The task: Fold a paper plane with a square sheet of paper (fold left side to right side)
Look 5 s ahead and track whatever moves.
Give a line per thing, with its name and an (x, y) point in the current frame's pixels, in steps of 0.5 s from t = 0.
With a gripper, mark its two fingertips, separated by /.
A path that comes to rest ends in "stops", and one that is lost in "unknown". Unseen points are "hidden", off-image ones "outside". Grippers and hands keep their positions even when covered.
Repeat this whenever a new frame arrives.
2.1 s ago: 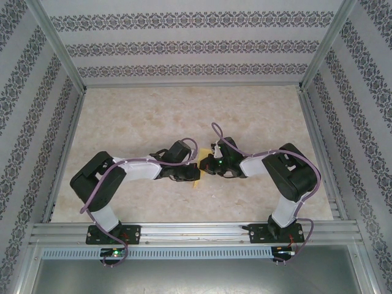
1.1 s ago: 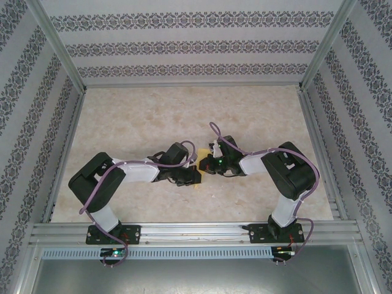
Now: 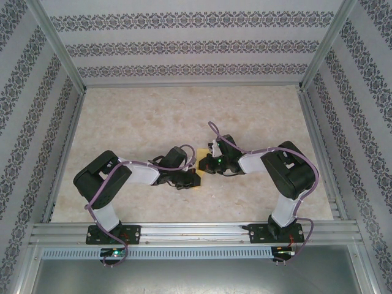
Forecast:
robot's left gripper: (200, 185)/(201, 185) (200, 186)/(201, 186) (197, 191)/(198, 191) (199, 178)/(199, 178) (199, 183)/(199, 183) (199, 183)/(199, 183) (198, 183)/(198, 183) (202, 174)/(203, 174) (203, 178)/(203, 178) (202, 180)/(202, 180) (200, 186)/(200, 186)
robot's right gripper: (198, 169)/(198, 169) (198, 169)/(198, 169) (198, 169)/(198, 169) (198, 169)/(198, 169) (198, 169)/(198, 169) (199, 160)/(199, 160) (203, 162)/(203, 162) stops

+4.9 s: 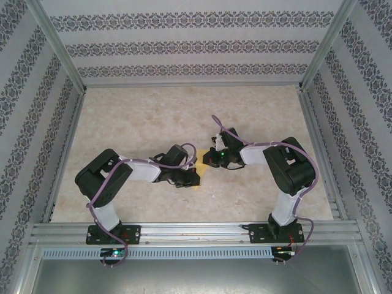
robot's left gripper: (200, 185)/(200, 185) (199, 188)/(199, 188) (198, 187)/(198, 187) (202, 178)/(202, 178) (201, 180)/(201, 180) (201, 180)/(201, 180) (200, 180)/(201, 180) (200, 180)/(201, 180) (200, 180)/(201, 180) (200, 180)/(201, 180) (204, 175)/(204, 175)
robot's right gripper: (203, 163)/(203, 163) (204, 163)/(204, 163) (204, 163)/(204, 163) (204, 163)/(204, 163) (204, 160)/(204, 160) (207, 158)/(207, 158) (210, 156)/(210, 156) (214, 151)/(214, 151) (218, 143)/(218, 143) (206, 152)/(206, 152) (208, 155)/(208, 155)

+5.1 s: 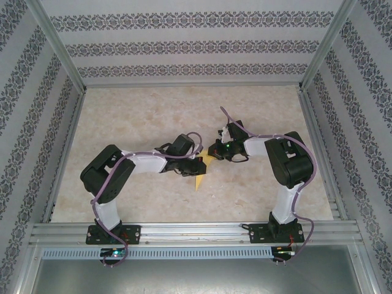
yellow folded paper: (205, 164) (205, 164) (205, 163) (205, 162) (205, 162) (205, 162) (203, 162) (202, 160) (202, 156) (201, 154) (198, 157)
robot's left gripper: (206, 172)/(206, 172) (204, 176)/(204, 176) (198, 185)/(199, 185) (178, 157)/(183, 156) (148, 157)/(158, 155) (142, 161)/(152, 159) (142, 161)/(152, 159) (142, 161)/(153, 159) (141, 154)/(152, 152) (149, 154)/(158, 151) (153, 156)/(162, 152)
robot's right gripper: (208, 155)/(208, 155) (208, 155)/(208, 155) (209, 154)/(209, 154) (207, 142)/(215, 144) (192, 152)/(204, 154) (198, 159)/(210, 159) (201, 161)/(207, 161) (205, 155)/(206, 155) (210, 147)/(210, 147) (203, 151)/(203, 151) (199, 158)/(199, 158)

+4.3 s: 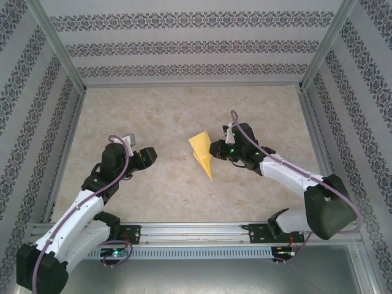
yellow folded paper: (203, 153) (199, 156) (196, 158) (194, 160) stops
robot's left gripper: (145, 154)/(155, 151) (152, 155)/(161, 152) (154, 157)/(163, 154) (154, 157)/(163, 154) (143, 151)/(156, 148) (135, 152)/(152, 149) (133, 154)/(150, 152) stops
robot's right gripper: (209, 150)/(209, 150) (199, 155)/(199, 155) (199, 157)/(199, 158) (198, 156)/(203, 159) (200, 154)/(212, 157) (193, 166)/(212, 166) (188, 166)/(205, 166) (190, 167)/(199, 167) (191, 169)/(198, 169) stops

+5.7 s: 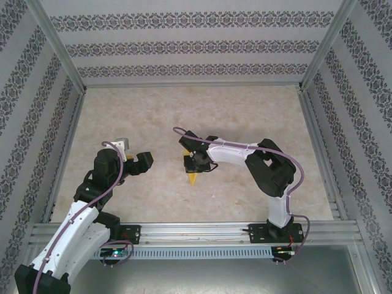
yellow folded paper: (192, 160) (196, 157) (213, 129) (220, 126) (221, 127) (221, 128) (219, 128) (221, 129) (223, 131) stops
robot's left gripper: (132, 157)/(150, 155) (131, 158)/(149, 155) (138, 153)/(155, 156) (139, 153)/(156, 156) (139, 153)/(156, 156) (139, 153)/(156, 156) (136, 153)/(154, 154) stops
robot's right gripper: (191, 171)/(193, 171) (196, 166)/(196, 166) (212, 139)/(212, 139) (219, 135)/(219, 135) (221, 137)/(221, 137) (219, 138)/(224, 137) (218, 138)/(225, 138) (219, 138)/(226, 138) (221, 140)/(227, 140) (221, 136)/(231, 137) (222, 138)/(232, 138)

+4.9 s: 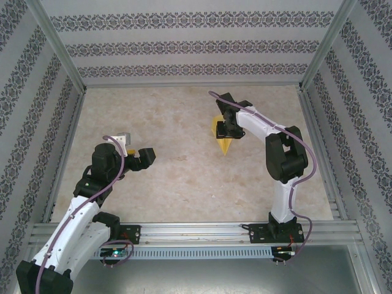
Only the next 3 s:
robot's left gripper: (135, 151)/(153, 150) (130, 150)/(149, 148) (103, 149)/(126, 144) (99, 151)/(122, 146) (101, 150)/(123, 145) (108, 148)/(130, 146) (116, 142)/(136, 142)
robot's right gripper: (222, 137)/(232, 137) (228, 138)/(245, 138) (259, 139)/(282, 143) (261, 143)/(283, 146) (254, 133)/(275, 134) stops

